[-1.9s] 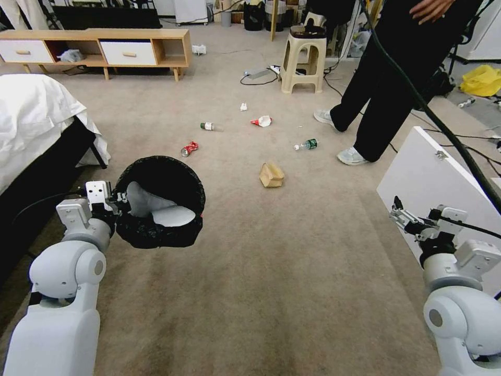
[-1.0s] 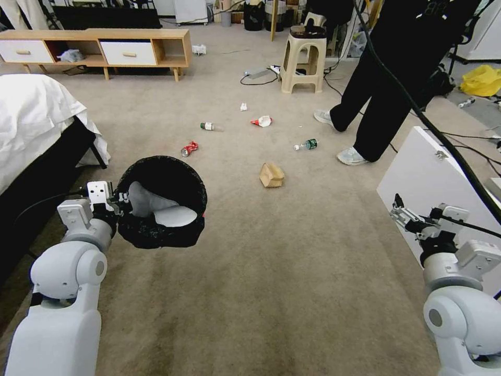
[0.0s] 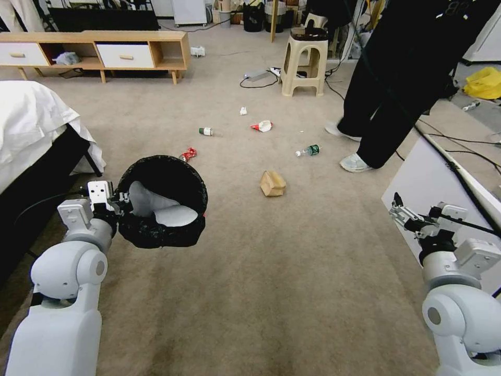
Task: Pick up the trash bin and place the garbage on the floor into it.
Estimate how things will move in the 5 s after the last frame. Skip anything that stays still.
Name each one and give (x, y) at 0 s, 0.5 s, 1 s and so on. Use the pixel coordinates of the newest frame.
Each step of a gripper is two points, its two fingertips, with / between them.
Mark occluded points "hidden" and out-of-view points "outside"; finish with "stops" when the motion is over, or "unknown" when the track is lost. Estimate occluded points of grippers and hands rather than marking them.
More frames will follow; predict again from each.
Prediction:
brown paper bag: (272, 184) (273, 189) (274, 193) (275, 199) (276, 206) (278, 213) (279, 222) (281, 233) (284, 246) (285, 259) (286, 273)
crumpled pale blue tissue: hidden hidden hidden hidden hidden hidden hidden (178, 255) (176, 269) (173, 285) (168, 301)

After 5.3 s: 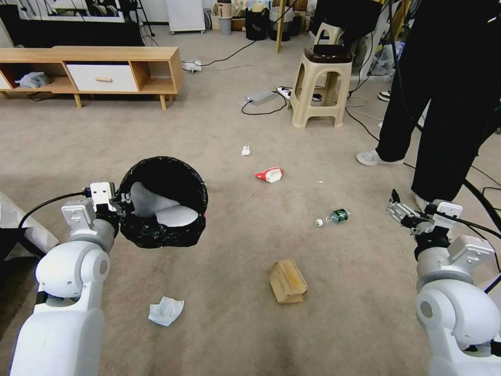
brown paper bag: (287, 282) (290, 287) (291, 288) (293, 288) (294, 288) (294, 288) (296, 289) (300, 290) (306, 292) (313, 295) (319, 297)
crumpled pale blue tissue: (166, 311) (165, 317) (167, 316) (169, 315) (171, 314) (171, 314) (172, 313) (176, 312) (182, 309) (188, 306) (194, 303)

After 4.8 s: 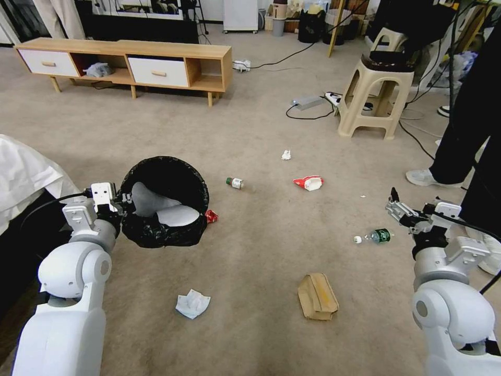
robot's right gripper: (438, 199)/(394, 189) (439, 199)/(395, 189) (434, 199)/(391, 189) (392, 226)/(356, 218) (370, 253)/(337, 247) (354, 270)/(323, 266) (343, 285)/(314, 282) (344, 290)/(315, 286) (341, 297)/(313, 293) (330, 300)/(314, 298) (322, 297)/(322, 297)

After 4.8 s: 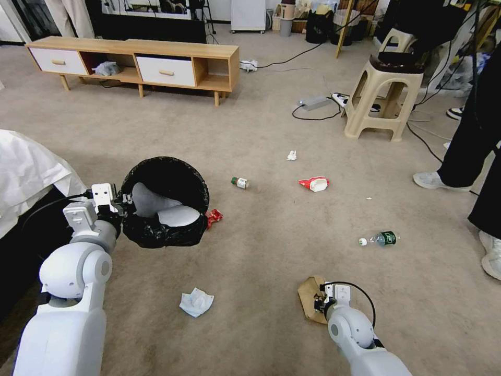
trash bin with black liner: (165, 202) (166, 204) (169, 208) (178, 217) (195, 226) (218, 231) (253, 237) (276, 248) (274, 245) (272, 242) (268, 239)
brown paper bag: (317, 300) (326, 285) (338, 250) (342, 204) (322, 181) (297, 178) (288, 188) (287, 196) (286, 198) (286, 200) (284, 206)
robot's left gripper: (128, 188)/(129, 188) (130, 190)/(131, 190) (134, 193)/(135, 193) (141, 199)/(141, 199) (165, 210)/(165, 210) (194, 210)/(195, 210) (226, 212)/(227, 212) (249, 220)/(249, 220) (253, 221)/(253, 221) (248, 219)/(249, 219) (242, 213)/(242, 213)
robot's right gripper: (325, 298)/(318, 297) (327, 288)/(327, 288) (345, 252)/(345, 252) (350, 209)/(350, 210) (329, 180)/(329, 180) (306, 187)/(306, 187) (300, 196)/(300, 196) (298, 202)/(298, 202) (297, 204)/(297, 204) (304, 197)/(292, 207) (315, 191)/(285, 215)

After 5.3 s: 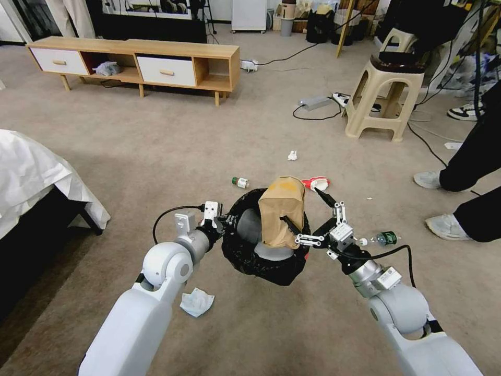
trash bin with black liner: (266, 237) (263, 238) (265, 239) (265, 237) (263, 238) (261, 239) (259, 240) (258, 240) (257, 239) (252, 237) (243, 232)
brown paper bag: (282, 212) (281, 211) (278, 218) (271, 222) (272, 228) (273, 235) (273, 242) (272, 246) (270, 246) (262, 242) (244, 234)
robot's left gripper: (239, 212)/(239, 212) (236, 216)/(236, 216) (237, 216)/(238, 216) (237, 215)/(237, 215) (237, 218)/(237, 218) (233, 218)/(233, 218) (231, 217)/(231, 217) (231, 218)/(231, 218) (231, 217)/(231, 217) (224, 216)/(225, 216) (208, 217)/(208, 217)
robot's right gripper: (317, 191)/(285, 217) (317, 188)/(285, 215) (311, 196)/(281, 223) (304, 202)/(274, 222) (305, 207)/(275, 218) (303, 231)/(275, 229) (307, 250)/(277, 247) (307, 251)/(277, 246) (315, 233)/(284, 228) (331, 211)/(299, 207) (355, 187)/(320, 184)

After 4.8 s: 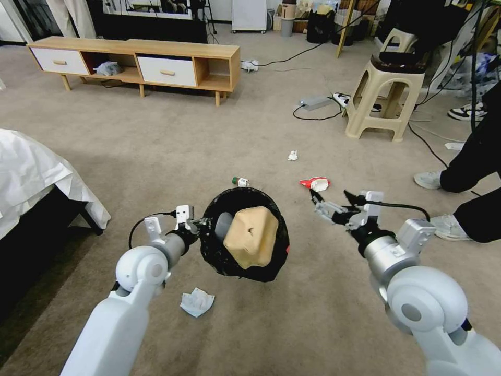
trash bin with black liner: (245, 234) (240, 228) (227, 222) (199, 204) (167, 184) (162, 182) (162, 184) (170, 189) (175, 192) (180, 194) (182, 196)
brown paper bag: (251, 237) (233, 228) (221, 224) (193, 209) (163, 190) (158, 189) (158, 190) (166, 195) (171, 198) (175, 200) (178, 202)
robot's left gripper: (213, 216)/(214, 216) (205, 216)/(205, 216) (188, 211)/(188, 211) (161, 197)/(162, 197) (127, 179)/(127, 179) (119, 177)/(119, 177) (118, 179)/(118, 179) (128, 183)/(128, 183) (135, 186)/(136, 186) (140, 187)/(140, 187) (143, 190)/(143, 190)
robot's right gripper: (347, 192)/(313, 189) (357, 187)/(324, 184) (348, 196)/(314, 194) (344, 198)/(311, 196) (322, 213)/(291, 214) (287, 229)/(259, 236) (257, 247)/(230, 261) (244, 264)/(220, 282) (228, 269)/(205, 292) (208, 278)/(185, 304) (214, 285)/(193, 309)

